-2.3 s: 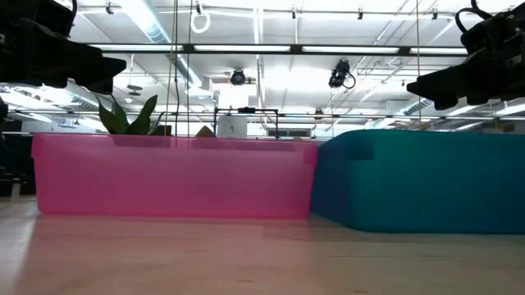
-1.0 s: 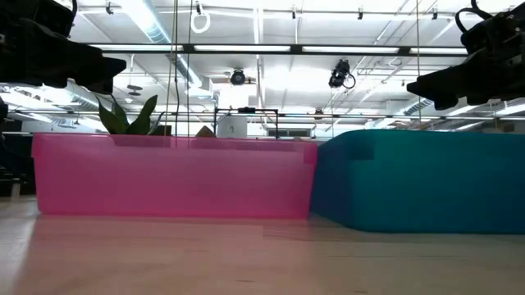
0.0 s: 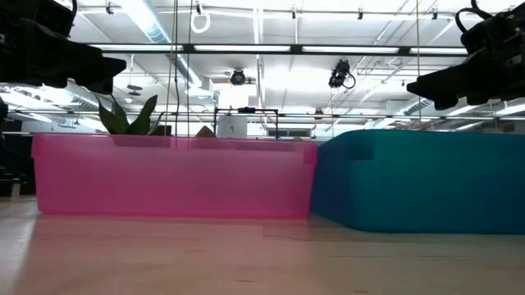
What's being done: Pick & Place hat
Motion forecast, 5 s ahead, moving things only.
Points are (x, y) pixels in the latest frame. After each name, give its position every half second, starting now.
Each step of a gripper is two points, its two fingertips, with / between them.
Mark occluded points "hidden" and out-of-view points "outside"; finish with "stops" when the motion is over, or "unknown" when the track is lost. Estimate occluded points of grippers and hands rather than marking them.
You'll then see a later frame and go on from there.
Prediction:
robot's right gripper: (416, 83)/(406, 88) (416, 83)/(406, 88) (416, 83)/(406, 88) (416, 83)/(406, 88) (416, 82)/(406, 87) outside/(427, 1) outside outside outside outside outside

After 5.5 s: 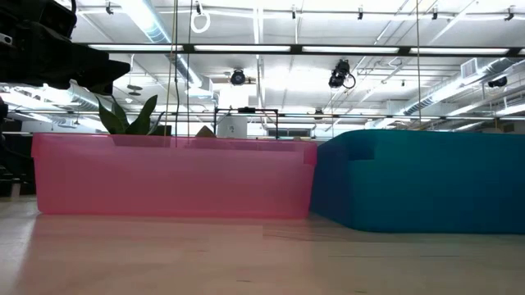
black cap: hidden hidden hidden hidden hidden hidden hidden hidden hidden (520, 37) (483, 57)

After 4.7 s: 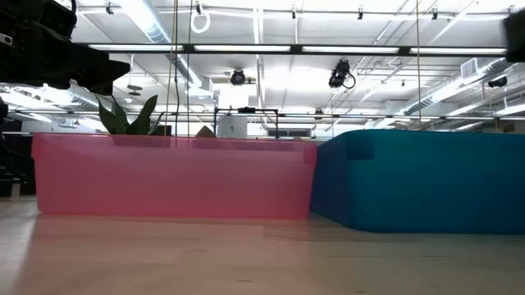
black cap: (520, 37) (455, 68) (452, 119) (466, 175) (474, 208) stops
robot's right gripper: outside (479, 38)/(479, 38) (409, 72)/(409, 72) (406, 154)/(406, 154) (404, 178)/(399, 179) (405, 171)/(395, 174) (381, 79)/(364, 97) (294, 77)/(295, 73) (305, 95)/(309, 85) (351, 111)/(357, 103) (355, 140)/(362, 138)

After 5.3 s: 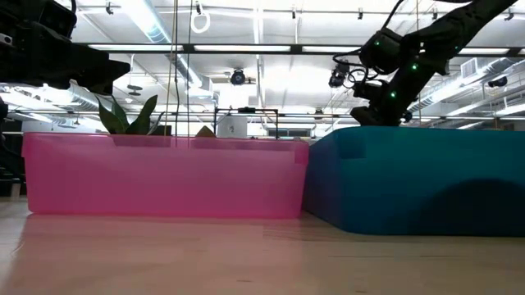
olive grey cap: hidden hidden hidden hidden hidden hidden (325, 49) (320, 15) (338, 10) (361, 46) (370, 77)
robot's right gripper: (357, 147)/(365, 145) (368, 161)/(374, 158) (372, 167)/(379, 163) (382, 186)/(388, 181) (388, 187)/(389, 186) (363, 152)/(363, 152) (341, 67)/(341, 67) outside outside (399, 18)/(399, 19) (412, 37)/(412, 39)

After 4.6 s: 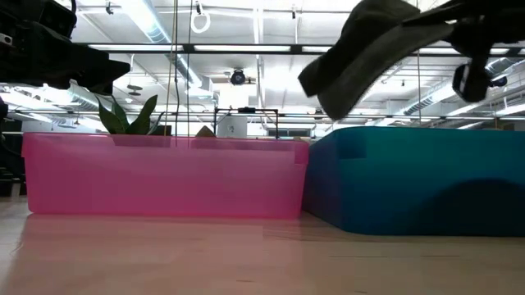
olive grey cap: (365, 54) (371, 83) (375, 91) (378, 94) (382, 98) (389, 105) (395, 112) (400, 128) (402, 147) stops
robot's right gripper: (403, 23)/(403, 25) (412, 46)/(412, 48) (407, 47)/(407, 49) (408, 66)/(408, 69) (408, 66)/(408, 74) (410, 61)/(407, 79) (439, 14)/(420, 71) (462, 82)/(455, 118) (463, 89)/(459, 106) (443, 122)/(440, 129) (411, 168)/(411, 171)

